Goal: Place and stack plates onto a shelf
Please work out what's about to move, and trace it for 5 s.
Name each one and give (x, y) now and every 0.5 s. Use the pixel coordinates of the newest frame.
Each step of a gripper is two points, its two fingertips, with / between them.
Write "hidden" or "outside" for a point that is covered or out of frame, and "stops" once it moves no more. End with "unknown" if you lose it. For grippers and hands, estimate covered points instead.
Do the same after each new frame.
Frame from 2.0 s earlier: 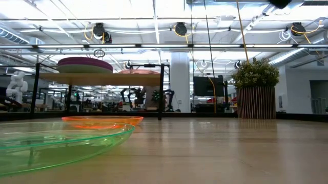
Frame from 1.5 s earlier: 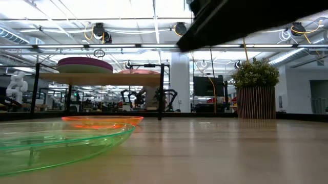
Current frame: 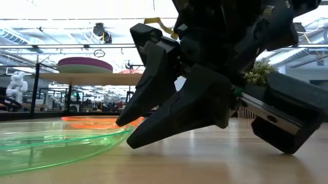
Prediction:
translucent green plate: (52, 145) (64, 136) (106, 64) (144, 21) (140, 44) (136, 31) (134, 43) (137, 55) (138, 60) (138, 63) (139, 67)
robot's right gripper: (153, 159)/(140, 146) (145, 162)/(145, 162) (151, 72)/(151, 72) (165, 18)/(165, 18) (151, 40)/(151, 40) (143, 28)/(143, 28) (137, 38)/(137, 38) (139, 51)/(139, 51) (140, 55)/(140, 55) (141, 55)/(141, 55) (140, 51)/(140, 50)

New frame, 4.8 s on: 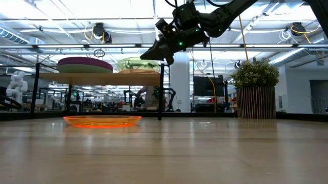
translucent green plate: (138, 64) (139, 71) stops
robot's right gripper: (141, 56)/(141, 55) (140, 38)/(141, 37) (161, 22)/(161, 24) outside outside outside outside outside outside outside outside

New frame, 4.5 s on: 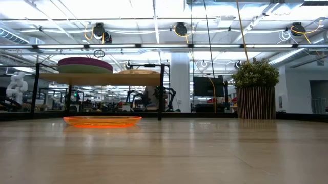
red plate: hidden hidden hidden (260, 82) (212, 32) (189, 21) (173, 20) (163, 23) (161, 28) (161, 25) (159, 28)
robot's left gripper: outside outside outside outside outside outside outside outside (133, 16)/(131, 16) (133, 15)/(131, 15) (139, 11)/(138, 11)
robot's right gripper: outside outside outside (319, 97)/(319, 97) (249, 45)/(249, 45) outside (206, 9)/(206, 9) (202, 17)/(202, 17) (199, 19)/(198, 19) (190, 12)/(182, 11) outside

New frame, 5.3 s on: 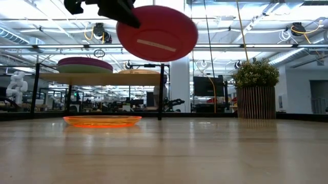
red plate: (157, 34) (148, 12) (125, 13) (107, 29) (89, 44) (84, 55) (85, 59) (86, 60) (85, 58) (85, 61) (85, 62)
robot's left gripper: (141, 25)/(140, 25) (131, 4)/(130, 4) (116, 0)/(115, 1) (105, 26)/(104, 26) (95, 40)/(95, 41) (93, 57)/(93, 58) (92, 59)/(93, 60) (95, 55)/(97, 62) (95, 49)/(99, 57) (93, 42)/(97, 47) (102, 35)/(105, 32)
robot's right gripper: outside outside (211, 4)/(200, 13) (210, 13)/(201, 20) (209, 15)/(200, 21) (209, 15)/(200, 20) (207, 13)/(199, 18) (207, 13)/(199, 18) (207, 13)/(199, 18) (207, 11)/(199, 17) (183, 37)/(179, 42)

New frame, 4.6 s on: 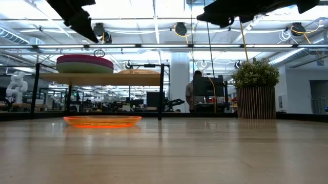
translucent orange plate: (102, 121) (102, 121) (102, 121) (102, 121) (103, 121) (104, 120) (109, 121) (109, 121) (116, 116) (121, 70) (135, 36)
robot's left gripper: (94, 40)/(98, 43) (104, 32)/(106, 27) (104, 26)/(103, 19) (104, 24)/(102, 16) (104, 24)/(102, 16) (104, 24)/(102, 16) (104, 24)/(102, 16) (105, 23)/(103, 15) (105, 23)/(103, 15) stops
robot's right gripper: (205, 13)/(197, 19) (176, 41)/(172, 45) (143, 84)/(138, 78) (141, 128)/(134, 116) (135, 128)/(132, 124) (136, 131)/(135, 131) (138, 130)/(137, 127) (139, 134)/(137, 130) (138, 125)/(138, 125) (139, 69)/(139, 69) (157, 30)/(157, 30)

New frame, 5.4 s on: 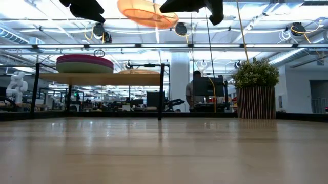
translucent orange plate: (148, 12) (152, 24) (146, 40) (140, 57) (139, 65) (139, 71) stops
robot's left gripper: (106, 21)/(104, 13) (107, 20)/(105, 11) (107, 19)/(106, 10) (110, 22)/(109, 14) (114, 21)/(113, 13) (114, 21)/(113, 13) (116, 8)/outside outside (120, 11)/(119, 9) (109, 27)/(108, 25) (99, 38)/(98, 36)
robot's right gripper: (162, 11)/(162, 11) (157, 18)/(157, 18) (149, 28)/(149, 28) (142, 54)/(142, 54) (143, 60)/(143, 58) (145, 54)/(145, 52) (161, 19)/(161, 20) (201, 11)/(201, 11) (226, 37)/(226, 37) (231, 45)/(231, 45) (235, 60)/(235, 60)

